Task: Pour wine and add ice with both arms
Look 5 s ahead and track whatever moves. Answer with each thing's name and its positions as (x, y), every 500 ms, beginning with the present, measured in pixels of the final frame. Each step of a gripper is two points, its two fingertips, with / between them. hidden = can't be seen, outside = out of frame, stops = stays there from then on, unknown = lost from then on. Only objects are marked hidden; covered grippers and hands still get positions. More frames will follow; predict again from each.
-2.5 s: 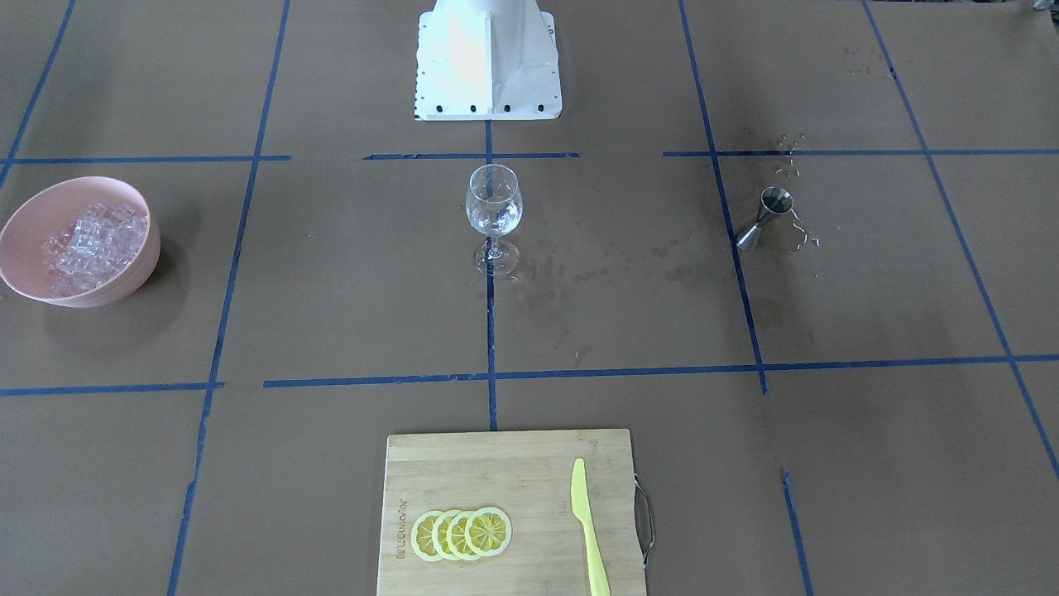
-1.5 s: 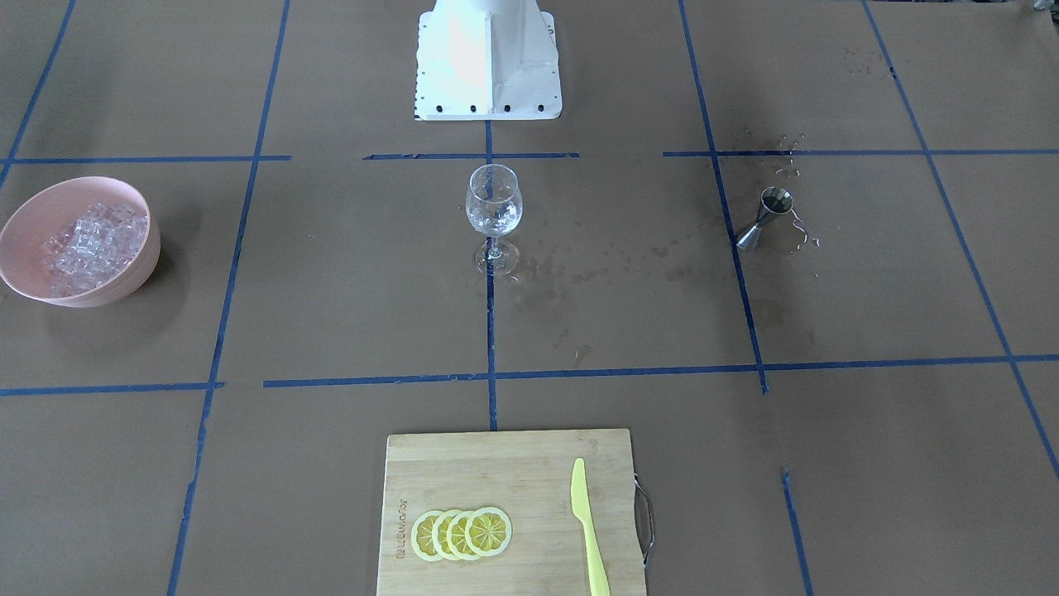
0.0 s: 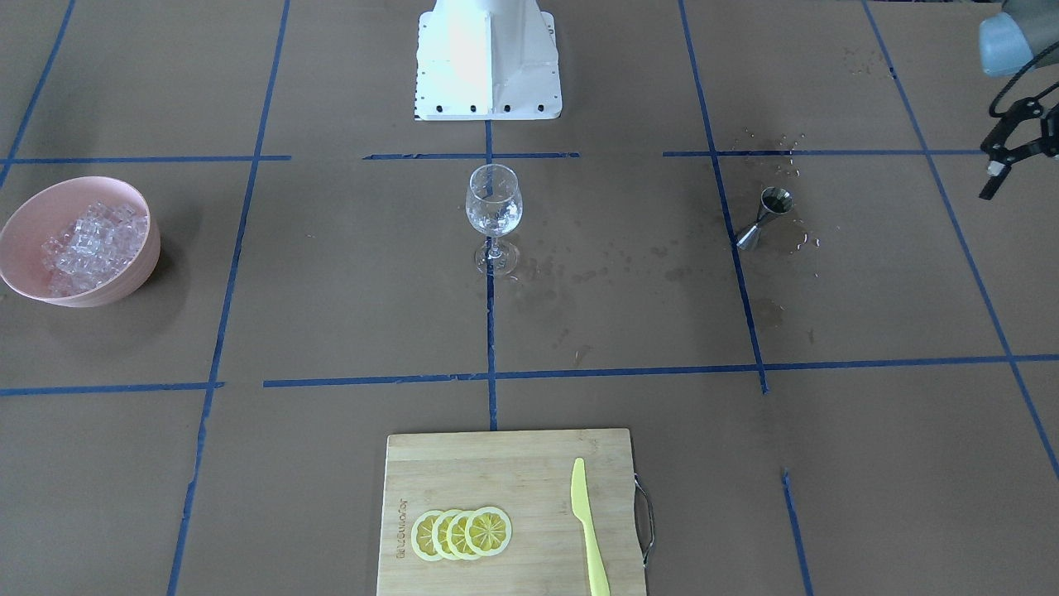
robot's left gripper: outside/(992, 200) (947, 247)/(874, 222) (860, 232)/(794, 214) (823, 215)/(760, 202) (812, 213)/(752, 202) (800, 216)/(743, 206) (787, 225)/(733, 215) (777, 231)/(741, 224) stops

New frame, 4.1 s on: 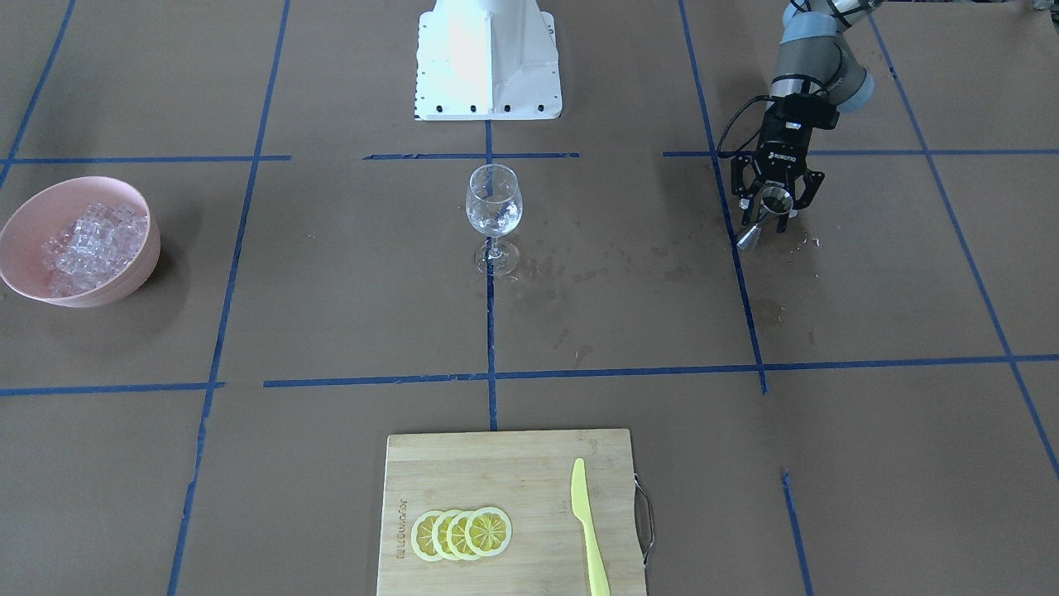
steel jigger: (764, 217) (765, 217) (766, 217) (767, 216) (765, 210) (750, 197) (735, 184) (706, 191) (678, 198) (647, 203) (611, 200)
robot's left gripper: (779, 231)/(746, 225) (775, 232)/(744, 225) (772, 232)/(745, 226) (765, 231)/(753, 228) (764, 228)/(752, 225) (750, 213)/(737, 208) (728, 202)/(716, 195) (721, 196)/(708, 190) (677, 216)/(663, 211) (642, 223)/(627, 220) (616, 223)/(602, 221)

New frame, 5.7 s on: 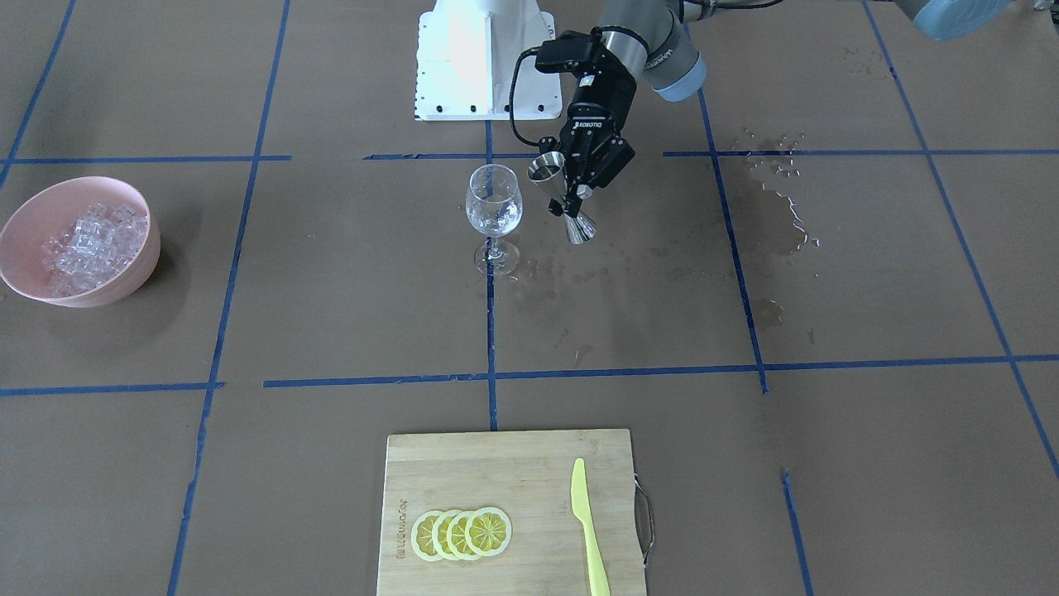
steel jigger: (559, 195) (549, 194) (540, 194) (540, 193) (541, 191) (540, 187) (540, 183) (537, 177) (533, 170) (550, 167) (585, 166)
robot's left gripper: (562, 214)/(550, 213) (550, 212)/(540, 212) (549, 212)/(541, 213) (549, 210)/(543, 212) (547, 207)/(543, 210) (546, 203)/(544, 207) (544, 196)/(543, 201) (539, 193)/(540, 199) (536, 190)/(537, 195) (540, 172)/(538, 179) (555, 170)/(551, 177)

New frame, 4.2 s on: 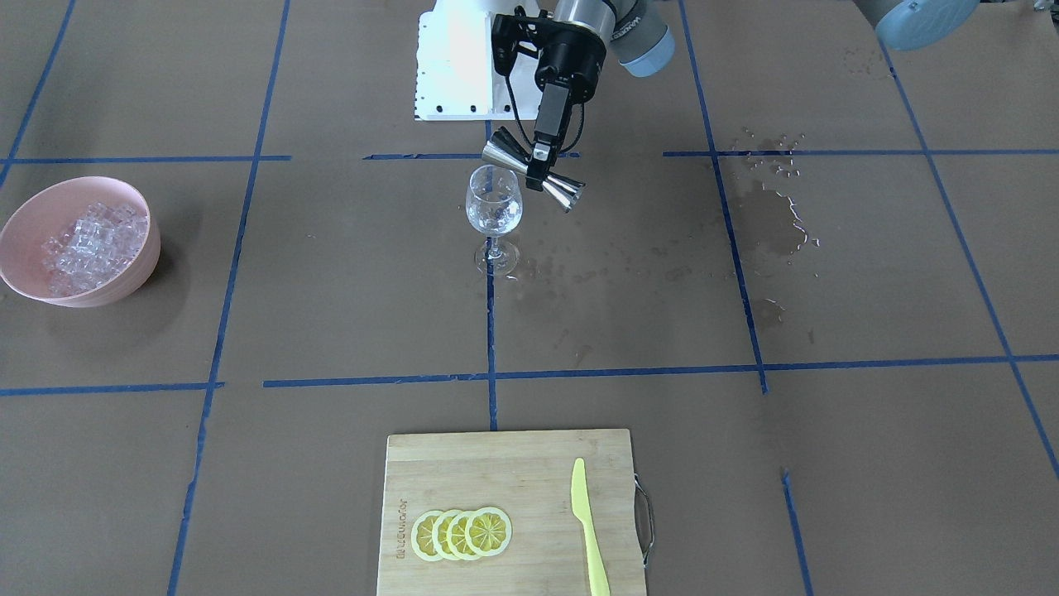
steel jigger: (531, 167) (566, 167) (601, 166) (656, 164) (727, 162) (777, 161) (804, 166) (802, 183) (800, 188) (796, 195) (786, 204)
robot's left gripper: (536, 183)/(536, 190) (544, 168)/(541, 175) (582, 175)/(577, 182) (670, 180)/(663, 186) (759, 173)/(749, 178) (808, 170)/(794, 171) (803, 188)/(789, 185) (804, 204)/(790, 199) (795, 210)/(782, 204) (771, 227)/(760, 221) (763, 235)/(752, 230)

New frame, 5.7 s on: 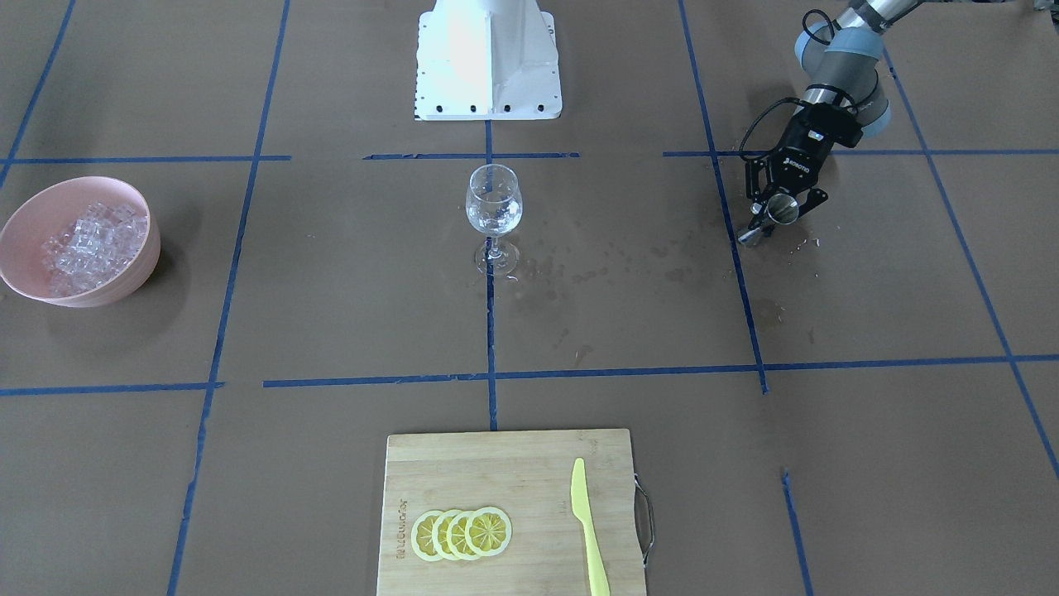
robot's left gripper: (764, 235)/(753, 229) (771, 237)/(751, 228) (771, 237)/(751, 228) (778, 238)/(749, 224) (798, 231)/(747, 207) (805, 224)/(752, 200) (809, 208)/(752, 181) (881, 248)/(813, 219) (1035, 313)/(948, 280) outside outside

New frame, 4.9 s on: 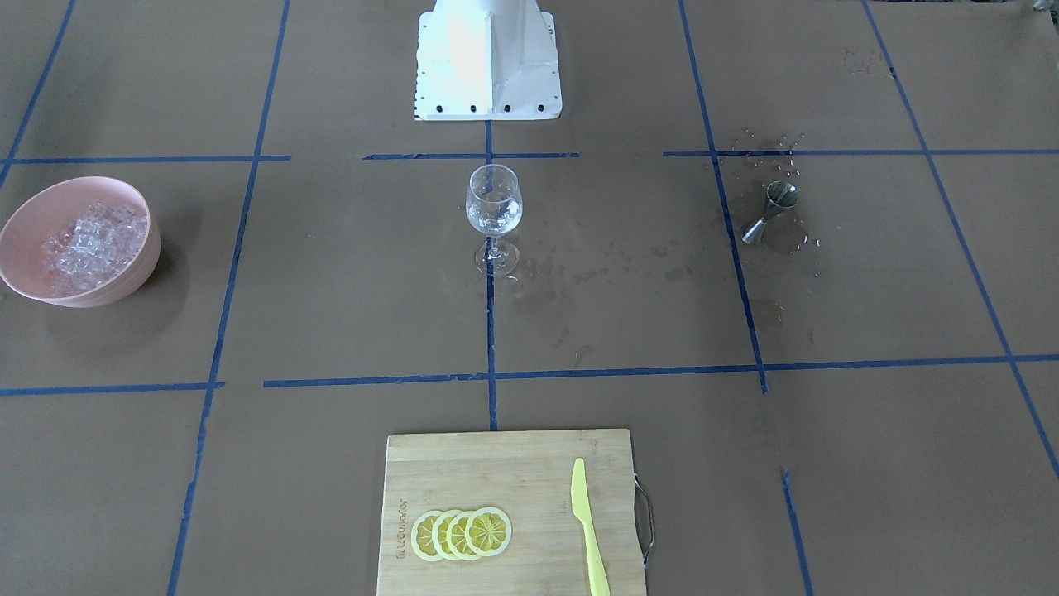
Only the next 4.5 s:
clear ice cube: (86, 242) (86, 242) (86, 242) (86, 242) (86, 242) (86, 242) (85, 243) (84, 241) (85, 226) (144, 222)
robot's right gripper: outside outside outside (9, 212)/outside (96, 229)/(30, 232) (110, 240)/(56, 244) (112, 242)/(69, 246) (103, 242)/(85, 244) (101, 226)/(82, 229) (164, 222)/(143, 224)

